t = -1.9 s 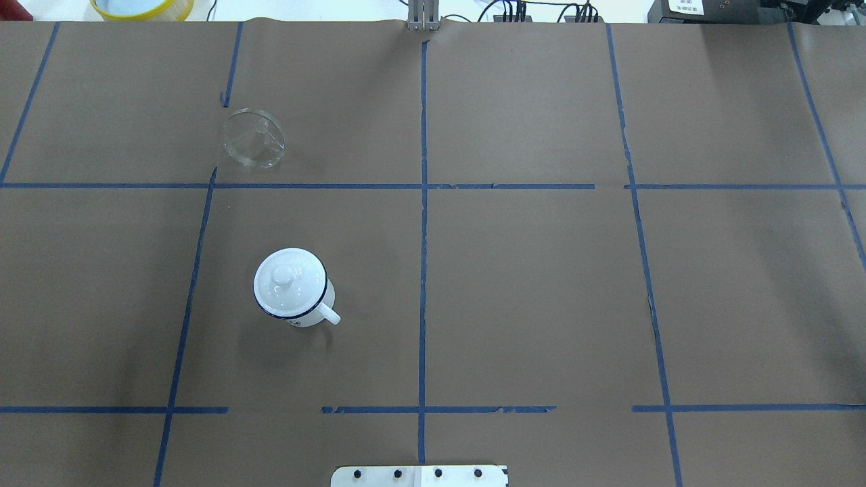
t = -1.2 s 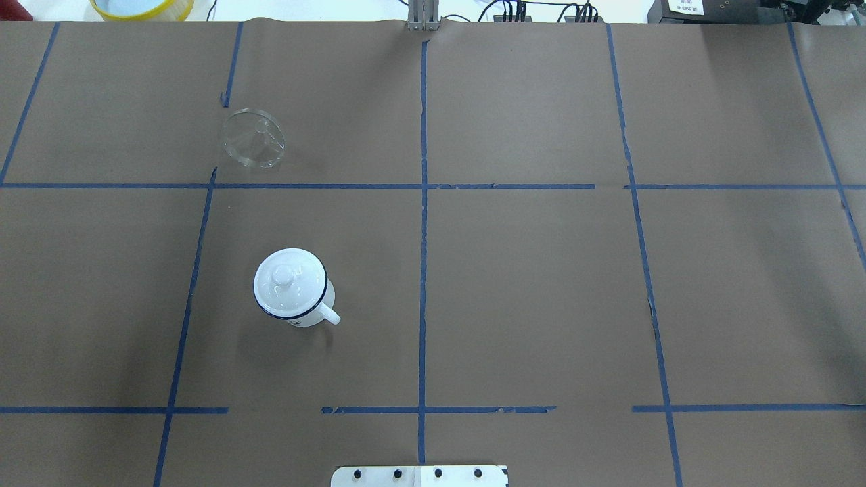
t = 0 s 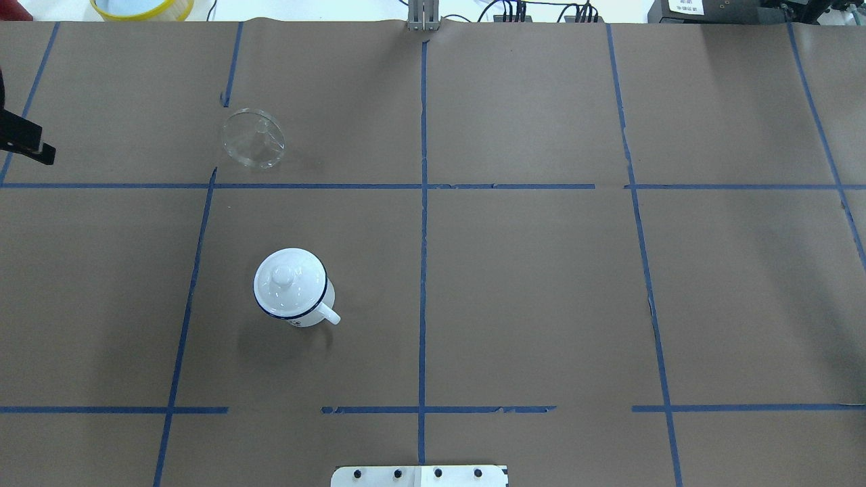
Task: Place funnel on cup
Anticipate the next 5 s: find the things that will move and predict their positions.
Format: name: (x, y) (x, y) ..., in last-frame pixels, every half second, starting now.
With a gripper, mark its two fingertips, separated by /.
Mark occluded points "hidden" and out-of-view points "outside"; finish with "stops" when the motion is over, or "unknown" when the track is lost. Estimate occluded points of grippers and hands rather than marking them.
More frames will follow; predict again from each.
white round lid: (290, 283) (290, 283) (290, 283) (290, 283) (290, 283) (290, 283) (290, 283) (290, 283) (290, 282) (285, 281) (258, 271)
robot's left gripper: outside/(48, 157) (87, 216)/(154, 217) (190, 229)/(254, 233) (229, 250)/(290, 251) (245, 274)/(304, 271) (251, 279)/(305, 276) (257, 284)/(306, 281) (260, 285)/(305, 283) (268, 286)/(300, 284) (272, 284)/(294, 283) (239, 264)/(263, 262)

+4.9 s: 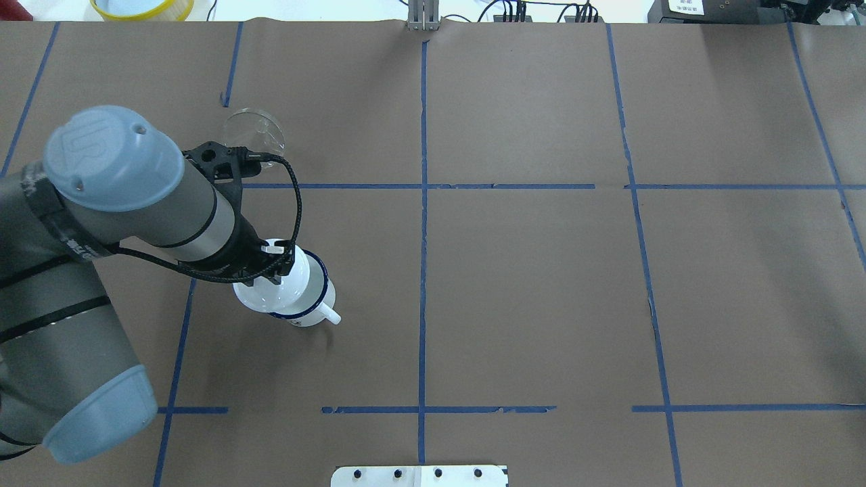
white round lid: (271, 276) (223, 258) (190, 245) (203, 247) (216, 249) (226, 249) stops
robot's left gripper: (253, 277)/(276, 276) (192, 241)/(217, 241) (169, 249)/(191, 250) (186, 252)/(207, 253) (200, 253)/(219, 254) (200, 250)/(230, 252) (183, 218)/(236, 218) (191, 152)/(240, 124) (231, 138)/(260, 97) (247, 146)/(272, 106) (247, 136)/(268, 102)

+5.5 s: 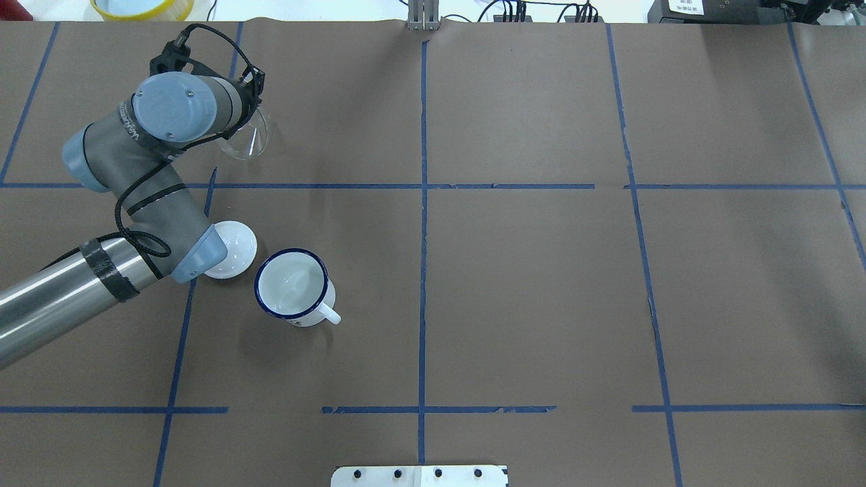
clear glass funnel: (242, 131) (227, 111) (197, 130) (193, 196) (242, 276) (264, 278) (279, 278) (288, 280) stops
robot's left gripper: (252, 105)/(256, 99) (244, 72)/(246, 68) (214, 85)/(217, 82) (226, 173)/(230, 170) (281, 256)/(286, 254) (298, 257)/(303, 255) (295, 259)/(321, 249) (277, 255)/(335, 233) (180, 148)/(247, 137) outside/(53, 61) outside

